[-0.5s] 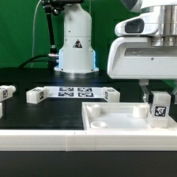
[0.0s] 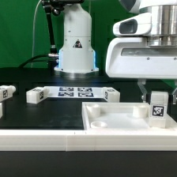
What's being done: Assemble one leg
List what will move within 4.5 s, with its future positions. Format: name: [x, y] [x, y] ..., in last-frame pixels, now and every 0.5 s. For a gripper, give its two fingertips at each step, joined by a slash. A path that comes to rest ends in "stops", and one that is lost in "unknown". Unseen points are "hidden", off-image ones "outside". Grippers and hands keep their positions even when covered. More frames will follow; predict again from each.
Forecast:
white square table leg with tags: [158, 110] [158, 110] [158, 109] [157, 109] [158, 109] [158, 109] [158, 109] [155, 110] [147, 109] [139, 108]
white square tabletop with corner sockets: [122, 118] [122, 118] [122, 118] [122, 118] [122, 118] [122, 118] [122, 118] [119, 118] [116, 116] [113, 116]
gripper: [151, 102]/[168, 103] [151, 100]/[163, 102] [156, 100]/[161, 103] [151, 99]/[164, 104] [143, 99]/[171, 103] [140, 99]/[175, 101] [139, 100]/[174, 102] [147, 101]/[164, 101] [141, 100]/[156, 101] [129, 98]/[147, 102]

